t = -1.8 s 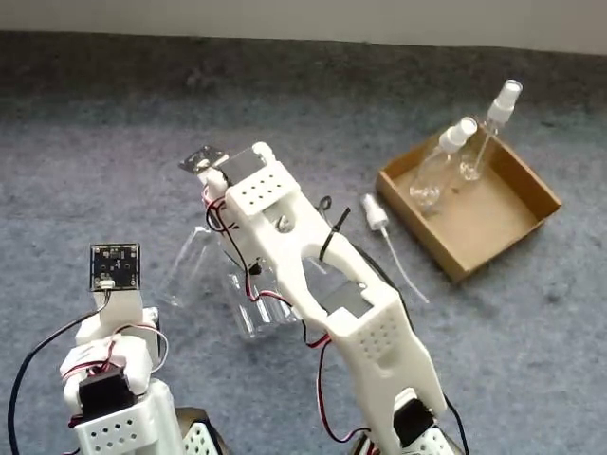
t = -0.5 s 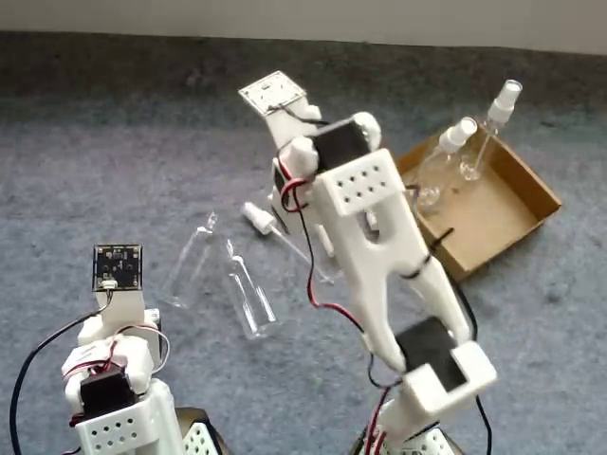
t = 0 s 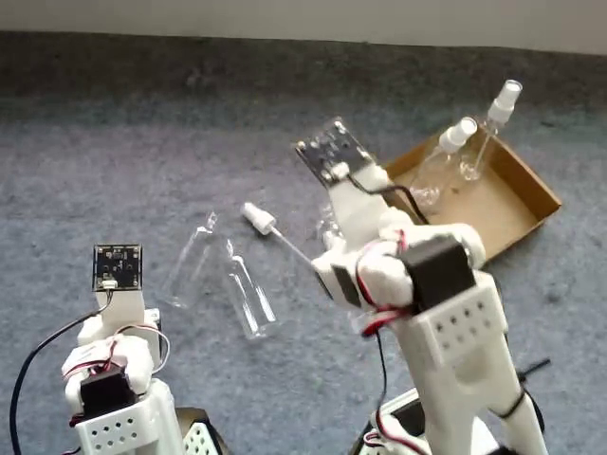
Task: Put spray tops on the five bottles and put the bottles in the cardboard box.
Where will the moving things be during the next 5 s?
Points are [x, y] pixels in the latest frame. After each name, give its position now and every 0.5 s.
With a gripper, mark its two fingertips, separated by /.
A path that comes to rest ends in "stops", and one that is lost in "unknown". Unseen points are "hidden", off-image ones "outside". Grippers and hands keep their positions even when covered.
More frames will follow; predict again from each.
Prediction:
clear plastic bottle: [345, 275] [361, 268] [377, 261] [382, 255] stops
left gripper: [132, 310]/[148, 310] [131, 310]/[147, 310] [131, 309]/[146, 309] [121, 294]/[138, 292] [120, 265]/[140, 261] [157, 233]/[194, 227] [212, 211]/[267, 198] [238, 214]/[292, 192] [245, 229]/[297, 205] [247, 234]/[283, 218] [249, 232]/[276, 222]
right gripper: [320, 264]/[361, 246] [337, 260]/[379, 246] [354, 255]/[396, 246] [360, 251]/[402, 244] [359, 249]/[401, 242] [359, 250]/[401, 242] [359, 250]/[401, 243] [359, 250]/[401, 243] [355, 251]/[398, 243] stops

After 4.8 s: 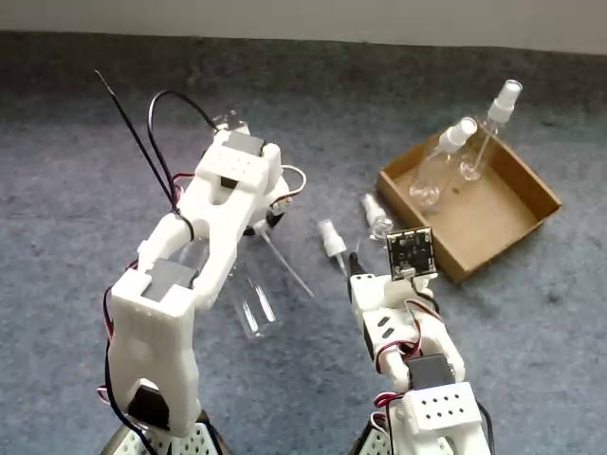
clear plastic bottle: [377, 255] [377, 255] [377, 255] [377, 255] [377, 255] [377, 255] [377, 255] [377, 255] [377, 255] [373, 254] [351, 250]
white spray top with straight tube: [272, 245] [275, 243] [275, 243] [274, 243] [274, 243] [265, 244] [263, 220] [260, 198] [252, 187] [225, 197] [212, 210]
left gripper: [248, 234]/[270, 226] [252, 228]/[286, 217] [248, 226]/[293, 211] [232, 230]/[286, 209] [235, 240]/[285, 219] [238, 229]/[261, 222] [241, 200]/[264, 194] [243, 169]/[267, 166] [236, 147]/[262, 145] [208, 170]/[242, 169] [189, 183]/[230, 183]
right gripper: [353, 252]/[396, 243] [353, 252]/[396, 243] [353, 252]/[396, 243] [353, 252]/[396, 243] [353, 252]/[396, 243] [353, 252]/[396, 243] [353, 252]/[396, 243] [353, 252]/[396, 243] [353, 252]/[396, 243] [348, 251]/[392, 240] [325, 243]/[372, 230]

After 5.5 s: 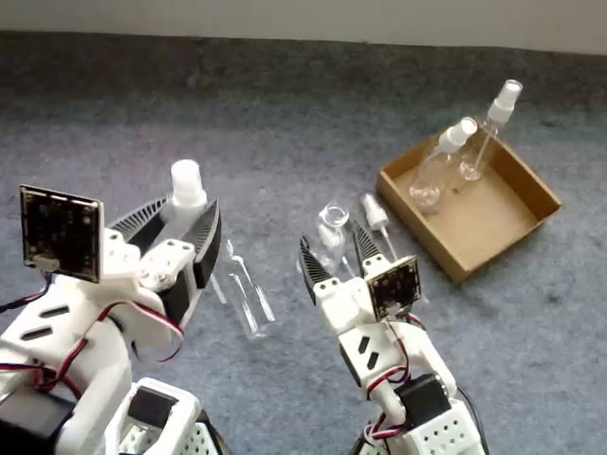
clear plastic bottle: [329, 246] [315, 245] [317, 257] [319, 259] stops
white spray top with straight tube: [198, 223] [205, 159] [246, 146] [299, 157] [241, 172] [208, 178] [263, 162] [295, 181] [305, 202] [310, 218] [315, 233]
left gripper: [171, 195]/[217, 198] [178, 137]/[229, 141] [222, 123]/[273, 134] [280, 134]/[327, 151] [218, 153]/[267, 164] [181, 161]/[232, 168] [239, 141]/[288, 155] [274, 158]/[318, 175] [289, 180]/[326, 198] [295, 199]/[329, 215] [300, 217]/[333, 233]
right gripper: [303, 236]/[352, 219] [286, 241]/[330, 212] [288, 252]/[328, 222] [288, 256]/[328, 225] [288, 255]/[328, 224] [288, 254]/[327, 224] [288, 254]/[327, 224] [288, 255]/[327, 225] [288, 255]/[328, 225] stops

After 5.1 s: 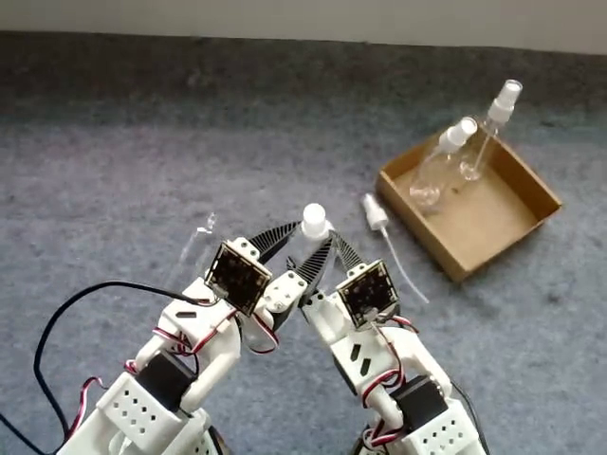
clear plastic bottle: [318, 263] [321, 261] [327, 259] [331, 255] [338, 247] [340, 241] [324, 244] [307, 244] [303, 231] [360, 222] [419, 225]
white spray top with straight tube: [316, 236] [320, 234] [328, 230] [333, 227] [341, 221] [345, 217] [328, 222] [314, 231] [323, 250] [377, 239] [430, 236]
left gripper: [302, 221]/[334, 236] [305, 223]/[336, 238] [305, 222]/[333, 236] [294, 226]/[319, 238] [287, 254]/[305, 262] [283, 276]/[295, 283] [291, 276]/[303, 291] [292, 271]/[304, 292] [271, 255]/[286, 268] [269, 257]/[280, 262] [239, 244]/[251, 247]
right gripper: [288, 257]/[330, 229] [293, 255]/[336, 228] [300, 252]/[345, 225] [303, 248]/[349, 222] [309, 239]/[357, 214] [311, 233]/[361, 210] [295, 240]/[345, 215] [280, 246]/[327, 219] [279, 245]/[322, 217] [335, 226]/[383, 210] [395, 225]/[445, 219]

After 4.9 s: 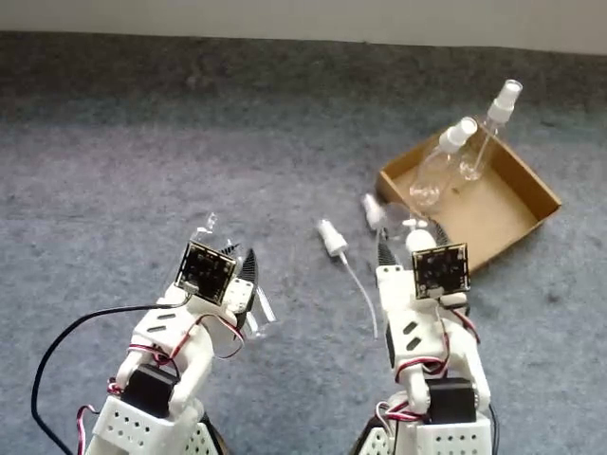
clear plastic bottle: [407, 226] [469, 224] [502, 216] [517, 204] [523, 190] stops
white spray top with straight tube: [417, 238] [481, 230] hidden hidden hidden hidden hidden hidden hidden hidden hidden
right gripper: [381, 227]/[432, 219] [448, 216]/[495, 217] [483, 203]/[529, 208] [498, 189]/[542, 194] [503, 175]/[547, 181] [500, 173]/[543, 179] [500, 173]/[543, 178] [498, 172]/[543, 178] [497, 174]/[549, 181] [501, 178]/[557, 186] [514, 171]/[569, 179]

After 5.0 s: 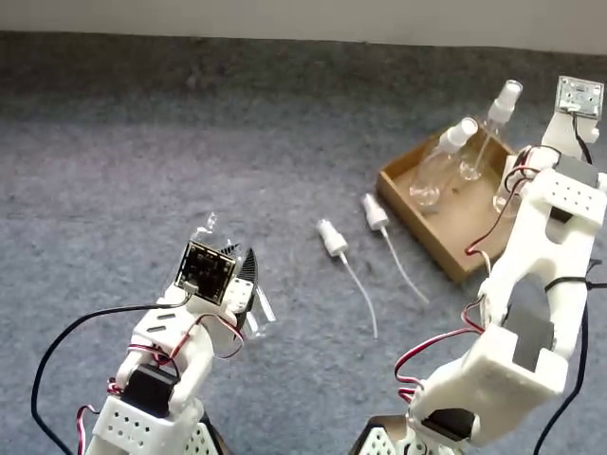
left gripper: [239, 244]/[251, 247] [224, 238]/[237, 240] [209, 232]/[222, 233] [193, 226]/[208, 227] [193, 226]/[208, 227] [193, 226]/[208, 227] [193, 226]/[208, 227] [193, 226]/[208, 227] [193, 226]/[208, 227] [193, 226]/[208, 227] [171, 227]/[187, 224]
right gripper: [514, 171]/[569, 179] [466, 189]/[520, 191] [418, 207]/[471, 203] [370, 226]/[422, 214] [327, 250]/[375, 233] [309, 259]/[357, 239] [308, 258]/[356, 239] [308, 258]/[356, 239] [307, 258]/[356, 239] [307, 258]/[356, 239] [312, 271]/[358, 250]

